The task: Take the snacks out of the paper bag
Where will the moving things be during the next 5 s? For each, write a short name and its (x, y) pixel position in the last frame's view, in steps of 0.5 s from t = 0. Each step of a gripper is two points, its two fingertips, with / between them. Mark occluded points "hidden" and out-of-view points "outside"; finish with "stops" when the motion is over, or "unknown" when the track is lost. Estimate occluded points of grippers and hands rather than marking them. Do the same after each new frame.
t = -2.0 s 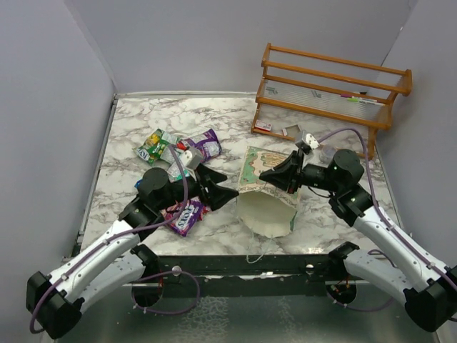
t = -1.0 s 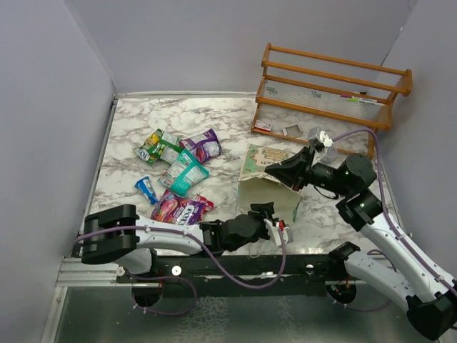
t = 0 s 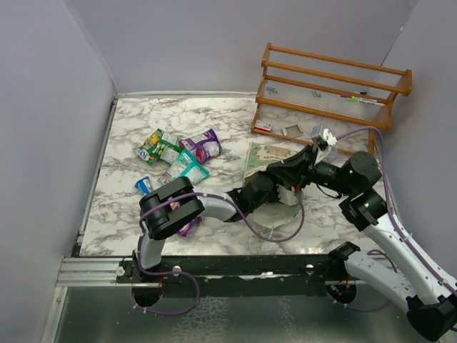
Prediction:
green printed paper bag: (272, 184) (276, 184) (278, 186) (288, 184) (298, 183) (296, 191) (294, 193) (301, 188) (285, 201) (272, 208) (273, 206)
robot's left gripper: (275, 170)/(278, 185) (281, 165)/(282, 169) (276, 171)/(277, 173) (285, 175)/(290, 190) (297, 173)/(301, 184) (291, 175)/(291, 175) (282, 196)/(284, 204) (260, 185)/(267, 200) (236, 185)/(246, 199) (221, 189)/(233, 201) (201, 185)/(215, 194)
robot's right gripper: (268, 166)/(268, 166) (268, 167)/(268, 167) (273, 164)/(273, 164) (278, 165)/(278, 165) (278, 168)/(278, 168) (283, 164)/(283, 164) (289, 155)/(289, 155) (325, 132)/(325, 132) (234, 190)/(234, 190) (256, 167)/(256, 167) (210, 200)/(210, 200)

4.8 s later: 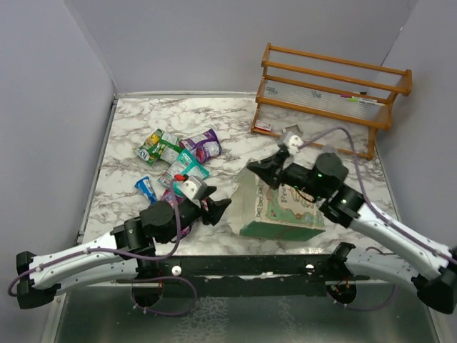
green printed paper bag: (275, 205) (274, 204) (293, 186) (308, 175) (301, 223) (292, 225) (285, 208) (278, 175) (277, 161) (269, 169) (261, 182)
robot's left gripper: (217, 188)/(230, 199) (197, 185)/(212, 194) (207, 187)/(223, 197) (203, 185)/(218, 194) (198, 187)/(214, 195) (218, 194)/(233, 203) (221, 198)/(235, 208) (216, 197)/(230, 206) (215, 194)/(230, 204) (211, 194)/(226, 202) (226, 197)/(239, 208)
robot's right gripper: (246, 166)/(246, 166) (257, 158)/(257, 158) (304, 128)/(304, 128) (361, 117)/(361, 117) (231, 216)/(231, 216) (258, 166)/(258, 166) (242, 186)/(242, 186) (281, 119)/(281, 119) (293, 106)/(293, 106) (238, 160)/(238, 160) (254, 174)/(254, 174)

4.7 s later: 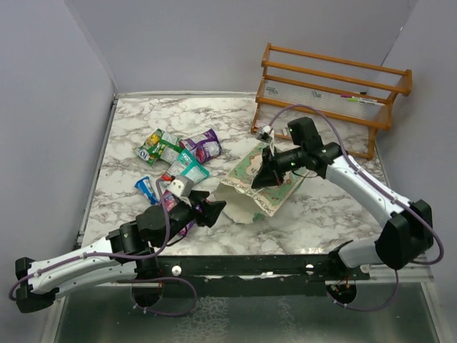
green printed paper bag: (261, 183) (262, 182) (263, 181) (264, 180) (265, 179) (266, 178) (274, 176) (282, 173) (284, 169) (260, 195) (260, 200)
yellow-green snack packet: hidden hidden hidden hidden hidden hidden hidden (261, 174) (225, 148) (187, 161) (181, 172)
robot's left gripper: (211, 193)/(226, 202) (232, 207)/(242, 217) (251, 204)/(256, 210) (255, 191)/(259, 196) (259, 177)/(269, 189) (268, 175)/(269, 177) (265, 177)/(267, 179) (254, 199)/(255, 203) (210, 160)/(214, 162) (175, 171)/(178, 171) (177, 180)/(181, 179)
robot's right gripper: (250, 185)/(250, 185) (254, 169)/(254, 169) (254, 168)/(254, 168) (255, 165)/(255, 165) (255, 164)/(255, 164) (255, 163)/(255, 163) (264, 157)/(264, 157) (276, 149)/(276, 149) (277, 149)/(277, 149) (264, 149)/(264, 149) (288, 144)/(288, 144)

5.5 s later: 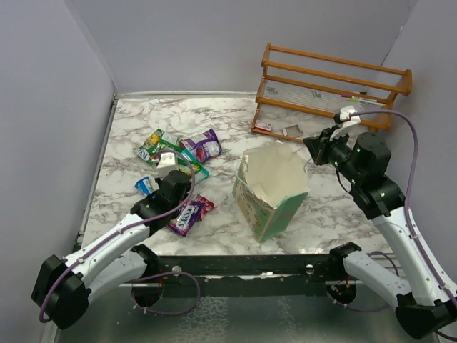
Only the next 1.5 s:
robot's left gripper: (178, 183)/(181, 182) (171, 171)/(195, 167) (153, 131)/(183, 130) (114, 104)/(154, 108)
robot's right gripper: (305, 139)/(305, 139) (298, 144)/(308, 139) (310, 135)/(336, 121) (361, 122)/(397, 113)

